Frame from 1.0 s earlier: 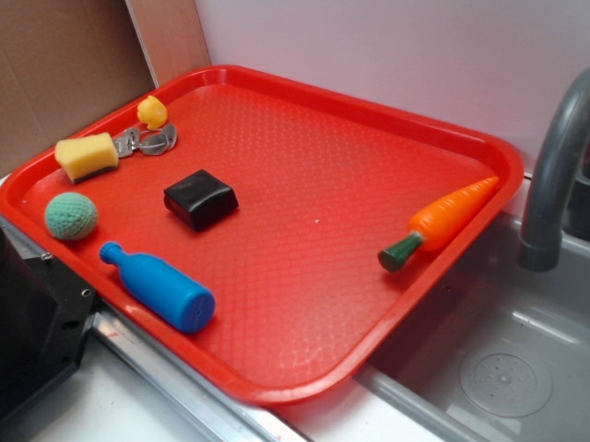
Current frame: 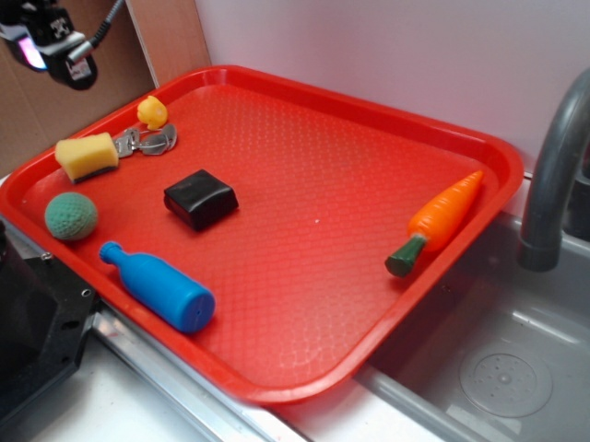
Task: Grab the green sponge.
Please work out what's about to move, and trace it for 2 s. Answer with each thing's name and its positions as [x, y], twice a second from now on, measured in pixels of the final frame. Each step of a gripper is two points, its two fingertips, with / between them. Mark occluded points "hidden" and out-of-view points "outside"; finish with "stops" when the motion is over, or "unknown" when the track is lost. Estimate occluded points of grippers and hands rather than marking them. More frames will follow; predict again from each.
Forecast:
yellow sponge with green scouring pad: [87, 157] [87, 157] [87, 165] [99, 159] [144, 55]
robot's right gripper: [53, 71]/[86, 86] [72, 111]/[85, 133] [96, 155]/[105, 182] [112, 165]/[119, 182] [168, 43]/[192, 55]

